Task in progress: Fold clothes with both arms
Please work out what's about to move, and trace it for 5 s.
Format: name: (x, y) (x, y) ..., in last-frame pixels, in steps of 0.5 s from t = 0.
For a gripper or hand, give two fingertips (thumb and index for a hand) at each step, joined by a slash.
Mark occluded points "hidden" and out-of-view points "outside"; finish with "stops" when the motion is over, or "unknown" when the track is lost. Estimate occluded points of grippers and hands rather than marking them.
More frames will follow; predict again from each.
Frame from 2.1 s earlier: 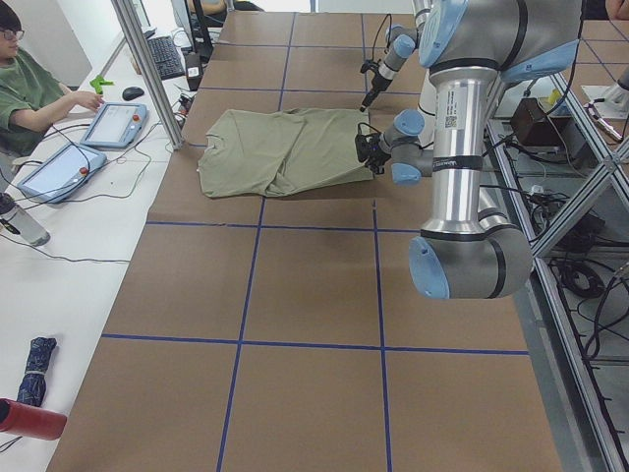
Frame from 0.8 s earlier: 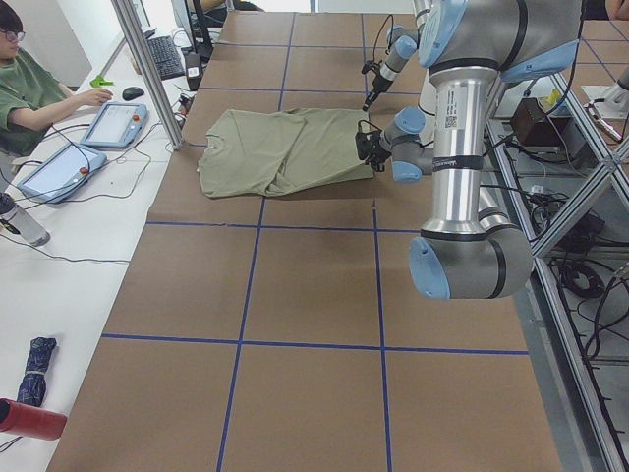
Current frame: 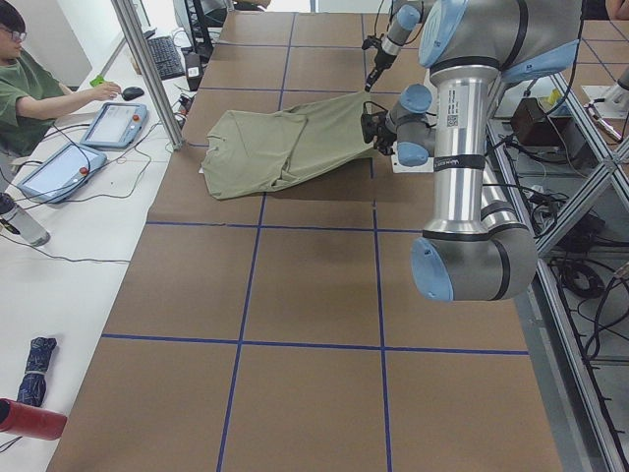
olive green shirt: (283, 147) (286, 150) (289, 154) (292, 158) (290, 158) stops
hand (person's right) on the left: (113, 86)/(120, 90) outside outside outside outside outside outside outside outside (39, 34)/(41, 28) (56, 46)/(60, 42)
robot's left gripper: (382, 134)/(382, 133) (382, 112)/(382, 112) (336, 132)/(336, 131) (292, 145)/(292, 145) (261, 162)/(261, 162) (248, 185)/(248, 184) (247, 193)/(247, 192) (250, 190)/(254, 178) (280, 195)/(286, 174) (313, 199)/(314, 180) (324, 199)/(323, 183)
robot's right gripper: (370, 77)/(370, 77) (371, 56)/(371, 55) (336, 68)/(336, 67) (291, 79)/(291, 79) (269, 85)/(269, 84) (260, 97)/(261, 97) (259, 104)/(259, 104) (256, 107)/(261, 100) (260, 102)/(266, 91) stops

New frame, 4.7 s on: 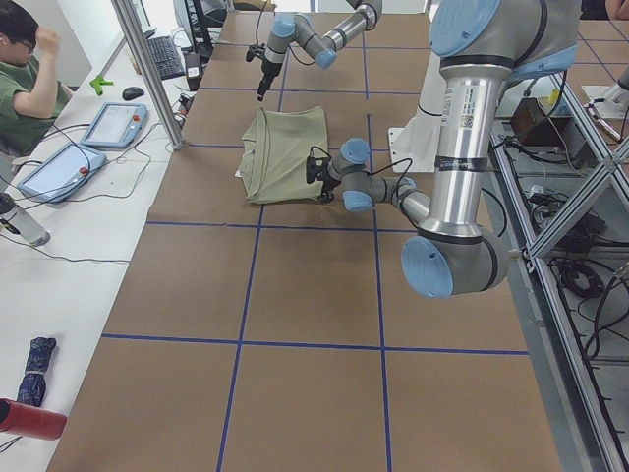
olive green shirt: (285, 157) (285, 158) (286, 159) (281, 164) (271, 172) (263, 176) (258, 179) (252, 181) stops
hand (person's right) on the left: (39, 34)/(41, 28) (65, 53)/(71, 51) (92, 72)/(101, 73) (104, 82)/(115, 85) (104, 82)/(115, 85) (96, 84)/(106, 86) (83, 87)/(92, 88) (69, 90)/(77, 90) stops
robot's left gripper: (320, 198)/(320, 181) (324, 199)/(323, 184) (323, 195)/(323, 194) (311, 206)/(311, 205) (254, 219)/(255, 218) (203, 218)/(204, 217) (199, 213)/(204, 205) (214, 217)/(224, 197) stops
robot's right gripper: (260, 101)/(267, 91) (260, 101)/(267, 91) (260, 101)/(267, 91) (260, 102)/(267, 91) (261, 102)/(267, 91) (261, 103)/(268, 92) (265, 110)/(273, 100) (258, 123)/(269, 117) (261, 140)/(271, 131) (265, 143)/(272, 135) (267, 145)/(273, 138)

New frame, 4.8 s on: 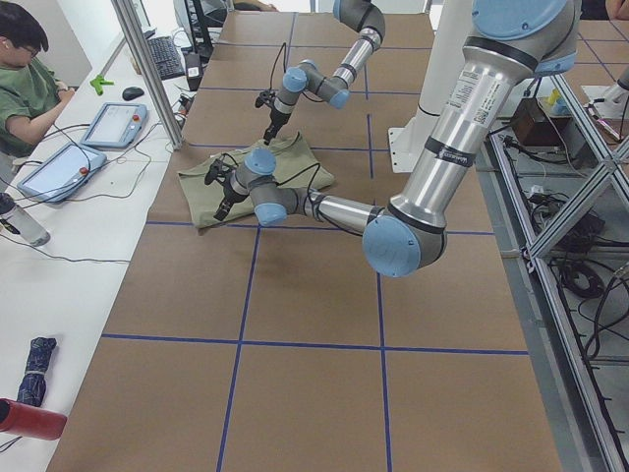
olive green shirt: (252, 182) (252, 182) (252, 182) (265, 174) (289, 158) (297, 152) stops
robot's right gripper: (266, 145)/(273, 137) (268, 145)/(274, 139) (271, 143)/(271, 143) (284, 137)/(284, 136) (322, 125)/(322, 124) (329, 121)/(329, 120) (326, 121)/(327, 114) (323, 136)/(323, 121) (324, 140)/(322, 127) stops

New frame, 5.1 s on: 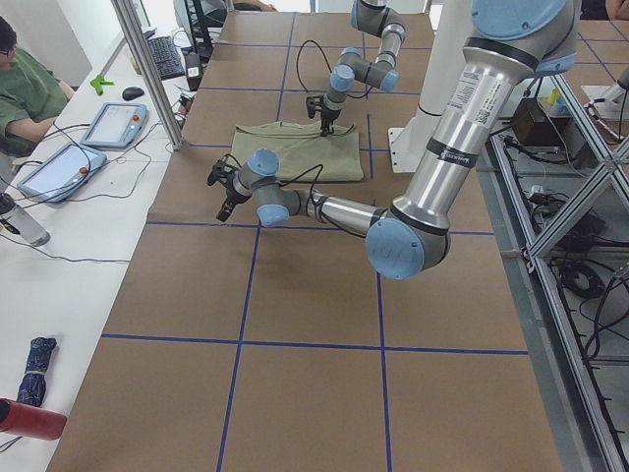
robot's right gripper: (323, 136)/(322, 130) (323, 132)/(321, 126) (323, 121)/(322, 116) (322, 113)/(322, 112) (306, 123)/(306, 117) (299, 133)/(298, 124) (299, 135)/(297, 122) (300, 135)/(298, 123) (297, 128)/(295, 117) (293, 116)/(291, 104) (283, 118)/(282, 105)

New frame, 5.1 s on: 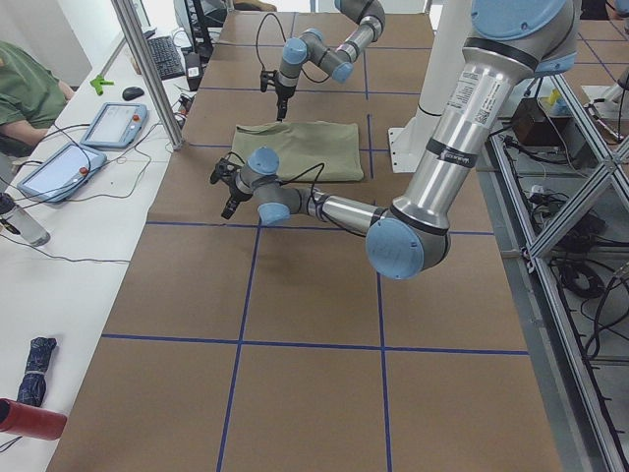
olive green shirt: (298, 152) (298, 152) (295, 149) (292, 146) (289, 142) stops
robot's left gripper: (224, 215)/(236, 195) (225, 215)/(236, 195) (225, 215)/(236, 195) (225, 215)/(236, 195) (225, 214)/(236, 194) (225, 213)/(236, 193) (235, 197)/(243, 175) (284, 165)/(287, 141) (329, 153)/(327, 130) (345, 164)/(339, 144) (348, 170)/(342, 150)
robot's right gripper: (280, 120)/(280, 107) (274, 129)/(274, 115) (274, 131)/(275, 116) (276, 130)/(276, 115) (270, 119)/(269, 104) (262, 110)/(263, 96) (263, 101)/(265, 88) (293, 87)/(299, 81) (322, 92)/(331, 90) (331, 94)/(339, 94) (331, 94)/(339, 94)

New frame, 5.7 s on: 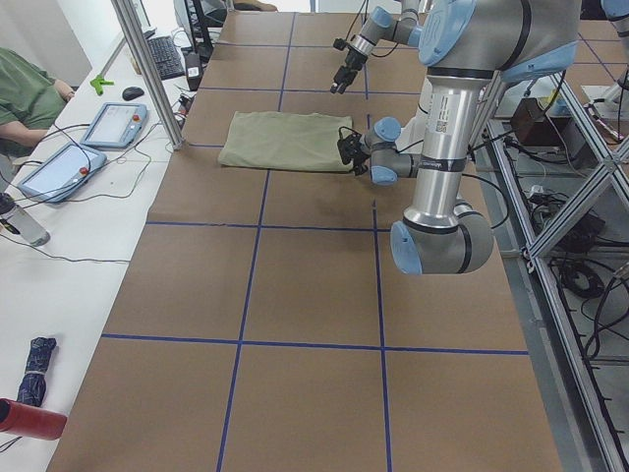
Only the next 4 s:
robot's left gripper: (350, 171)/(345, 152) (350, 173)/(344, 154) (350, 173)/(344, 155) (349, 172)/(344, 155) (346, 164)/(346, 162) stops
robot's right gripper: (331, 94)/(339, 94) (331, 94)/(339, 94) (331, 94)/(339, 94) (331, 94)/(339, 95) (332, 96)/(339, 96) (333, 105)/(342, 103) (335, 123)/(345, 119) (338, 127)/(348, 123) (340, 128)/(349, 124)

